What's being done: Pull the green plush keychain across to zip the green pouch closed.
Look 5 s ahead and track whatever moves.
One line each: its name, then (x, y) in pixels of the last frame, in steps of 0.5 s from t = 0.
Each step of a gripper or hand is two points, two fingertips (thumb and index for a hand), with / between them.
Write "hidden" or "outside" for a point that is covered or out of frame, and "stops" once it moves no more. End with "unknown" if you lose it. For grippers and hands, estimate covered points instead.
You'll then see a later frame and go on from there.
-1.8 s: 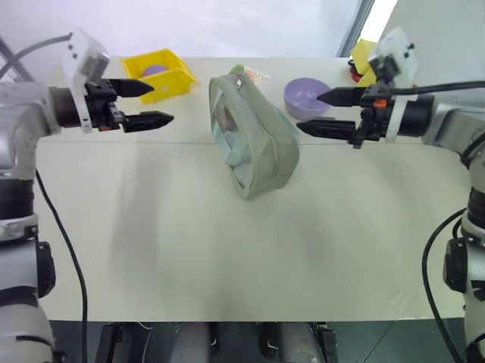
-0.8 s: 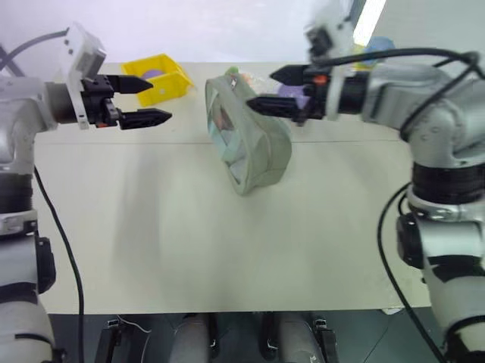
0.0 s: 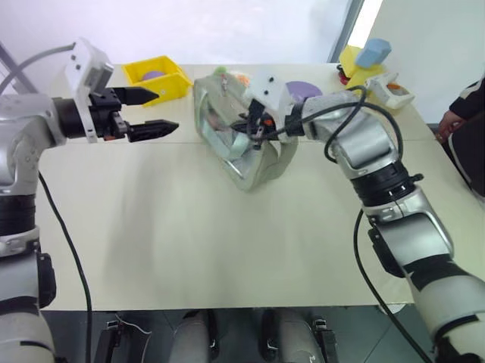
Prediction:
green pouch with clear window: (244, 132) (214, 157) (212, 157) (211, 158) (211, 159) (210, 158) (208, 158) stops
green plush keychain: (221, 74) (147, 132) (143, 134) (141, 135) (144, 135) (158, 133) (171, 132) (177, 129) (172, 128) (171, 129) (173, 132)
left gripper: (159, 96)/(180, 125) (153, 92)/(174, 122) (125, 91)/(148, 118) (107, 104)/(130, 129) (120, 129)/(140, 151) (144, 124)/(156, 140) (168, 120)/(172, 130) (173, 114)/(179, 130) (155, 128)/(169, 152) (150, 138)/(160, 155) (153, 143)/(159, 152)
right gripper: (237, 115)/(229, 126) (239, 143)/(236, 153) (259, 128)/(260, 153) (269, 132)/(269, 156) (265, 151)/(260, 160) (264, 149)/(259, 157) (263, 146)/(258, 154) (261, 145)/(256, 153) (256, 145)/(252, 153) (252, 129)/(247, 143) (244, 90)/(239, 118)

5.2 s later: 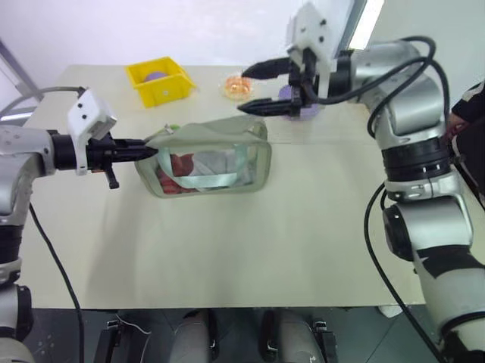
green pouch with clear window: (206, 156) (206, 154) (209, 153) (209, 155) (211, 163) (213, 168) (209, 172) (205, 174) stops
green plush keychain: (174, 132) (171, 132) hidden (177, 132) (185, 131) (190, 132) (182, 136) (188, 137) (178, 143) (174, 149) (179, 140)
left gripper: (154, 144)/(158, 151) (157, 143)/(162, 150) (160, 144)/(165, 150) (151, 132)/(159, 140) (108, 72)/(127, 90) (101, 60)/(127, 87) (151, 107)/(165, 141) (162, 106)/(173, 140) (167, 117)/(172, 151) (171, 129)/(168, 160) (169, 137)/(170, 143)
right gripper: (241, 75)/(236, 108) (254, 133)/(254, 161) (254, 110)/(251, 137) (260, 136)/(256, 153) (261, 159)/(256, 172) (262, 172)/(257, 183) (259, 172)/(254, 182) (256, 170)/(252, 179) (255, 169)/(250, 178) (254, 169)/(249, 179) (254, 166)/(249, 175)

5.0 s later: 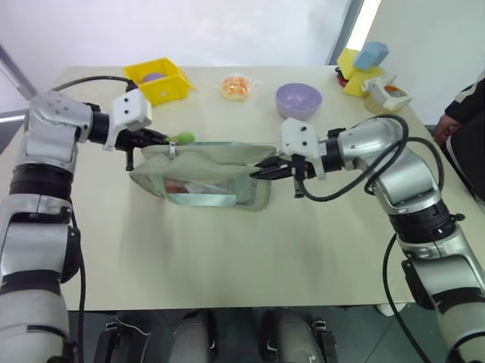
green pouch with clear window: (205, 175) (199, 163) (201, 162) (201, 161) (200, 160) (196, 160) (198, 163) (202, 159) (205, 157) (215, 161) (225, 166)
green plush keychain: (179, 140) (177, 101) (191, 121) (189, 131) (186, 123) (180, 121) (179, 123) (180, 127) hidden (191, 128) (201, 131)
left gripper: (169, 137)/(170, 143) (171, 104)/(171, 111) (186, 116)/(186, 131) (188, 103)/(184, 143) (164, 79)/(159, 130) (149, 129)/(152, 169) (147, 136)/(154, 148) (151, 140)/(156, 148) (155, 138)/(160, 144) (163, 142)/(167, 148) (170, 148)/(173, 155)
right gripper: (254, 166)/(249, 175) (249, 147)/(244, 157) (252, 143)/(246, 152) (251, 141)/(246, 150) (250, 139)/(245, 148) (247, 139)/(242, 148) (247, 141)/(242, 150) (253, 138)/(250, 172) (262, 121)/(258, 158) (253, 112)/(249, 146) (223, 112)/(225, 144)

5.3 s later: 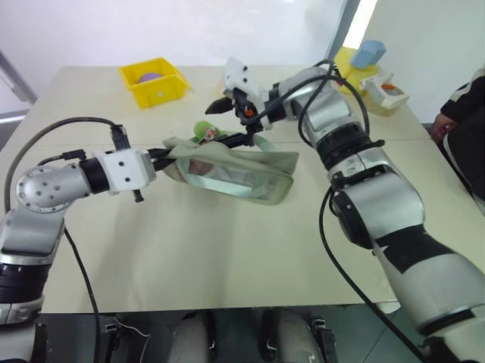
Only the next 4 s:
green pouch with clear window: (231, 169) (229, 165) (229, 164) (230, 167) (226, 155) (217, 145) (210, 151) (216, 156) (219, 154)
green plush keychain: (208, 132) (204, 135) (205, 139) (211, 142) (223, 112) (249, 71) (281, 92) hidden (287, 172)
left gripper: (174, 151)/(177, 159) (174, 150)/(177, 157) (174, 149)/(178, 157) (175, 151)/(179, 158) (173, 149)/(178, 155) (163, 142)/(169, 149) (158, 145)/(163, 151) (166, 147)/(171, 154) (166, 136)/(178, 157)
right gripper: (205, 113)/(210, 143) (217, 121)/(219, 138) (222, 126)/(226, 141) (211, 131)/(219, 148) (222, 113)/(226, 119) (251, 74)/(253, 82) (285, 93)/(285, 101) (282, 157)/(284, 163) (296, 159)/(288, 177)
human hand: (446, 132)/(435, 143) (444, 131)/(433, 142) (443, 131)/(433, 142) (445, 132)/(434, 143) (444, 131)/(433, 142) (445, 131)/(435, 141) (449, 131)/(439, 142) (454, 135)/(443, 146) (455, 137)/(443, 147)

